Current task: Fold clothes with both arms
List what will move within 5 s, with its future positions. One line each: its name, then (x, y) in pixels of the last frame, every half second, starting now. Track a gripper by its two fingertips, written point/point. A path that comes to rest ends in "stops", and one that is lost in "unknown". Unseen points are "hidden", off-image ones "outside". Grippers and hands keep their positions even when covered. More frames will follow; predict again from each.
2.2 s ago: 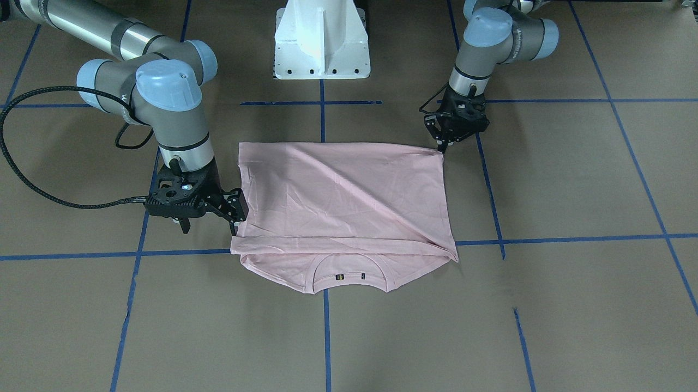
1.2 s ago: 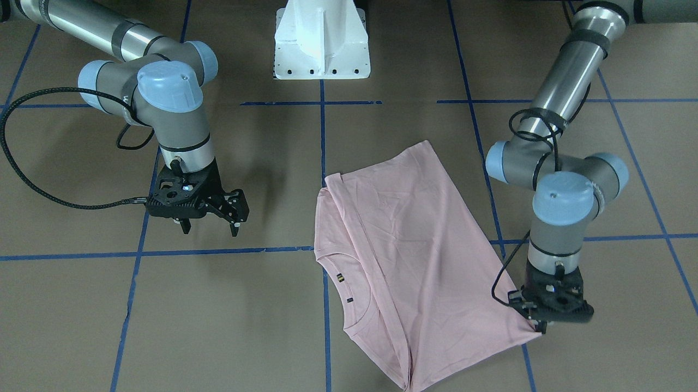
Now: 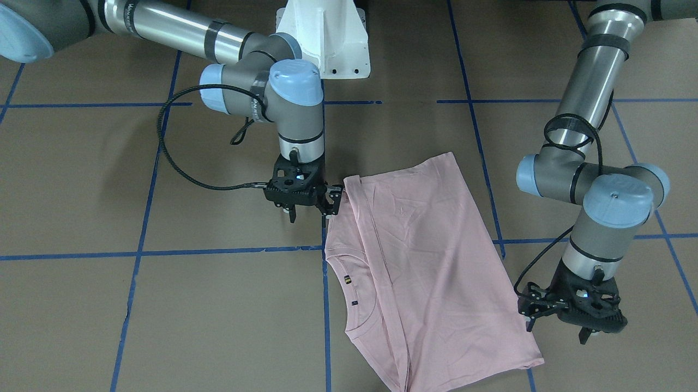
pink t-shirt: (424, 273) (424, 273) (424, 273) (424, 273) (424, 273) (424, 273) (422, 272) (414, 267) (404, 259) (365, 218) (342, 193)
robot's right gripper: (326, 225)/(293, 220) (346, 215)/(322, 211) (345, 212)/(325, 208) (346, 208)/(328, 204) (347, 205)/(330, 202) (344, 204)/(332, 201) (341, 204)/(335, 202) (341, 202)/(340, 202) (321, 185)/(320, 185) (285, 127)/(284, 126) (285, 109)/(277, 109)

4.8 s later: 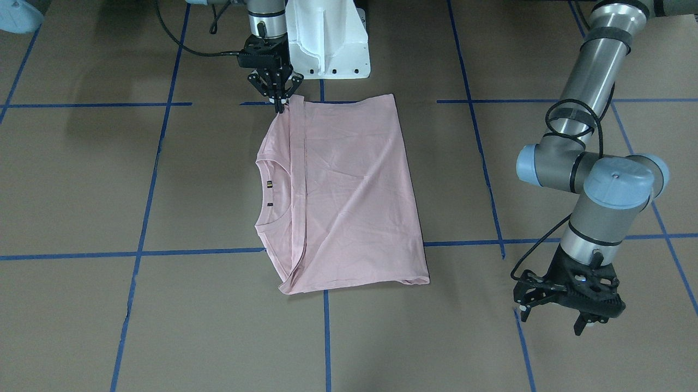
robot's left gripper: (574, 333)/(524, 319) (549, 313)/(502, 300) (480, 206)/(441, 197) (416, 118)/(383, 112) (398, 104)/(378, 105) (395, 102)/(379, 103) (395, 100)/(379, 101) (394, 101)/(381, 102) (387, 102)/(387, 102) stops
robot's right gripper: (282, 113)/(280, 113) (292, 101)/(269, 101) (296, 92)/(260, 96) (288, 99)/(253, 104) (286, 102)/(251, 107) (287, 102)/(251, 108) (287, 103)/(251, 108) (287, 103)/(251, 108) (286, 107)/(251, 111) (292, 117)/(262, 116) (291, 120)/(267, 117)

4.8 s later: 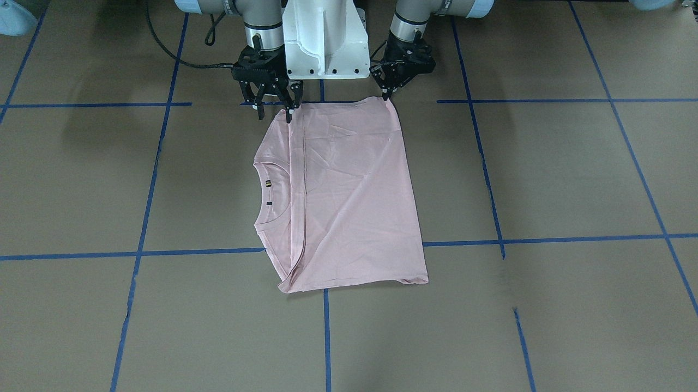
pink t-shirt: (342, 193) (342, 193) (342, 193) (342, 193) (342, 193) (342, 193) (339, 180) (333, 156) (330, 143) (331, 155) (332, 166)
robot's left gripper: (385, 100)/(385, 100) (385, 100)/(384, 100) (384, 100)/(384, 100) (384, 100)/(383, 100) (384, 100)/(383, 100) (384, 100)/(383, 100) (382, 98)/(381, 98) (376, 75)/(375, 75) (385, 18)/(384, 18) (382, 81)/(382, 81) (397, 165)/(396, 165)
robot's right gripper: (289, 122)/(264, 119) (295, 119)/(274, 116) (297, 121)/(277, 119) (295, 123)/(279, 121) (288, 121)/(287, 121) (288, 120)/(287, 120) (289, 118)/(288, 118) (283, 97)/(282, 97) (262, 55)/(261, 55) (266, 83)/(266, 83) (287, 164)/(287, 164)

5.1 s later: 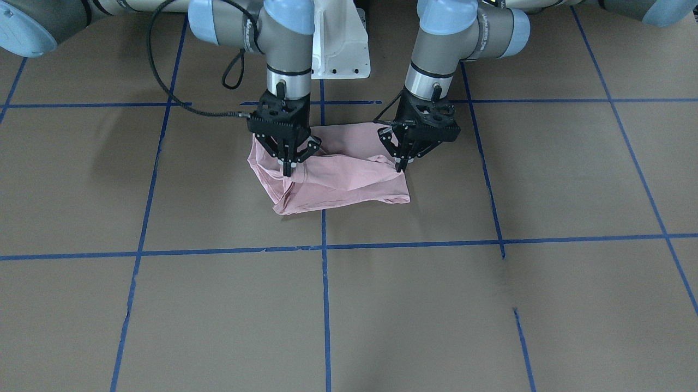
pink t-shirt: (333, 168) (334, 175) (336, 183) stops
robot's left gripper: (400, 172)/(399, 172) (442, 213)/(419, 210) (455, 212)/(414, 205) (459, 203)/(416, 194) (546, 192)/(498, 177) outside/(697, 156) outside outside outside stops
robot's right gripper: (289, 176)/(288, 176) (286, 246)/(271, 244) (302, 241)/(259, 240) (281, 230)/(235, 231) (154, 207)/(97, 214) outside outside outside outside outside outside

